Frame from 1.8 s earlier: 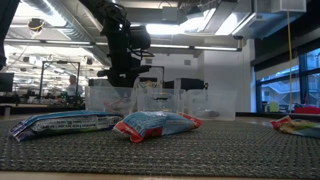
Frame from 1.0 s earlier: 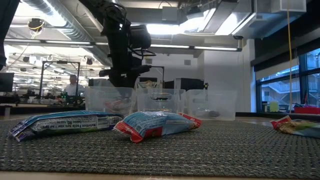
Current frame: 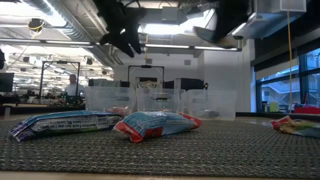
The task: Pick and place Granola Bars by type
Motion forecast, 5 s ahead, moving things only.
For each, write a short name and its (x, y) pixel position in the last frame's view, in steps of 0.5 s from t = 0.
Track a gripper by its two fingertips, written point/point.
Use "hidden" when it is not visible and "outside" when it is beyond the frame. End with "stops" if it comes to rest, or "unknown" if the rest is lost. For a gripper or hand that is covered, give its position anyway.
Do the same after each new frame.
orange and blue granola bar: (214, 37) (181, 59) (162, 92) (162, 93) (163, 102) (162, 109) stops
purple and blue granola bar: (66, 124) (66, 124) (66, 124) (66, 124) (66, 124) (66, 124) (66, 124) (67, 122) (67, 120) (120, 46) hidden
robot's left gripper: (134, 57)/(140, 54) (131, 42)/(138, 35) (118, 42)/(126, 33) (105, 74)/(116, 67) (87, 106)/(102, 101) (86, 115)/(102, 112) (85, 116)/(99, 112) (81, 131)/(94, 131) (85, 124)/(90, 124) (128, 53)/(131, 51) outside
robot's right gripper: (211, 43)/(213, 44) (173, 62)/(176, 63) (162, 95)/(164, 95) (161, 98)/(163, 98) (160, 98)/(164, 98) (160, 97)/(164, 97) (160, 98)/(164, 98) (160, 97)/(164, 98) (161, 84)/(165, 85) (184, 20)/(183, 27) outside

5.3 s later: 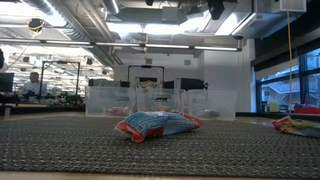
purple and blue granola bar: hidden hidden hidden hidden hidden (198, 46) (205, 75) (207, 87) (207, 90) (207, 92) (210, 102)
robot's left gripper: outside outside outside outside outside (156, 13)/(158, 4) (163, 31)/(167, 21) (179, 53)/(185, 43) (177, 89)/(186, 81) (191, 81)/(203, 66) (175, 75)/(190, 62)
robot's right gripper: outside outside outside outside outside/(176, 0) (194, 59)/(198, 62) (204, 90)/(208, 92) (206, 101)/(210, 102) stops

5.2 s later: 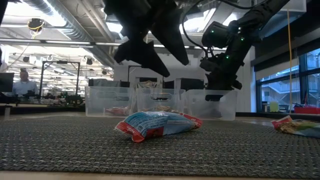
red and blue granola bar: (158, 125) (158, 125) (158, 125) (159, 125) (158, 124) (152, 110) (124, 45) (122, 63) (121, 81) (120, 92) (120, 101)
robot's left gripper: (169, 75)/(186, 64) (171, 86)/(190, 78) (169, 108)/(190, 105) (165, 132)/(186, 133) (170, 130)/(189, 132) (167, 117)/(175, 118) (132, 54)/(136, 53) (119, 65)/(123, 65) (120, 86)/(124, 86) (122, 96)/(126, 97) (122, 97)/(126, 98)
robot's right gripper: (205, 100)/(210, 103) (205, 100)/(211, 103) (205, 100)/(211, 103) (205, 101)/(211, 103) (205, 101)/(211, 103) (205, 100)/(211, 103) (204, 99)/(210, 103) (195, 72)/(201, 75) (215, 64)/(222, 68) (247, 49)/(255, 59) (301, 102)/(309, 105)

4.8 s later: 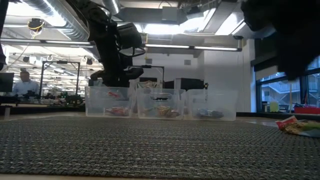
red and blue granola bar: (119, 95) (121, 105) stops
red and blue granola bar: (303, 127) (303, 127) (304, 127) (304, 127) (303, 116) hidden hidden hidden hidden hidden hidden
robot's left gripper: (122, 97)/(126, 97) (121, 98)/(128, 98) (124, 96)/(133, 96) (126, 83)/(134, 82) (133, 62)/(139, 59) (154, 40)/(157, 33) outside outside outside outside outside
robot's right gripper: (279, 73)/(288, 81) (307, 115)/(317, 117) (306, 119)/(316, 119) (311, 139)/(319, 136) outside (233, 36)/(236, 37) outside outside outside outside outside

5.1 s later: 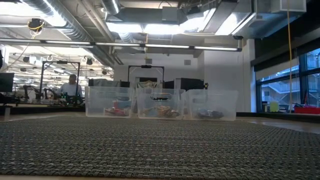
red and blue granola bar: hidden hidden hidden hidden hidden (125, 70) (122, 94) (121, 98) (117, 105) (115, 107) (115, 107)
robot's left gripper: outside outside outside outside (145, 47)/(148, 44) (124, 77)/(128, 75) (121, 98)/(126, 97) (121, 100)/(126, 100) (121, 99)/(128, 98) (126, 85)/(134, 83) (130, 58)/(136, 54)
robot's right gripper: outside outside outside outside outside (234, 19)/(249, 26) (290, 60)/(309, 60) outside outside outside outside

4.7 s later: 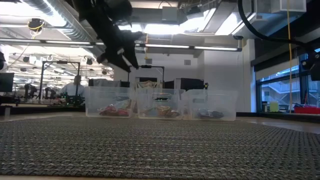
orange and blue granola bar: hidden hidden (199, 46) (173, 68) (166, 93) (164, 109) stops
robot's left gripper: (131, 73)/(137, 70) (131, 52)/(137, 47) (131, 49)/(136, 44) (125, 41)/(131, 35) (125, 38)/(130, 31) (127, 35)/(132, 29) (123, 20)/(125, 11) (100, 21)/(97, 11) (94, 22)/(91, 12) (94, 35)/(91, 26) (91, 45)/(90, 37)
robot's right gripper: outside outside (189, 46)/(193, 48) (162, 66)/(165, 68) (161, 93)/(165, 94) (158, 92)/(164, 94) (172, 43)/(174, 48) (235, 11)/(230, 21) (258, 11)/(251, 21) (269, 7)/(260, 16) (274, 5)/(264, 14)

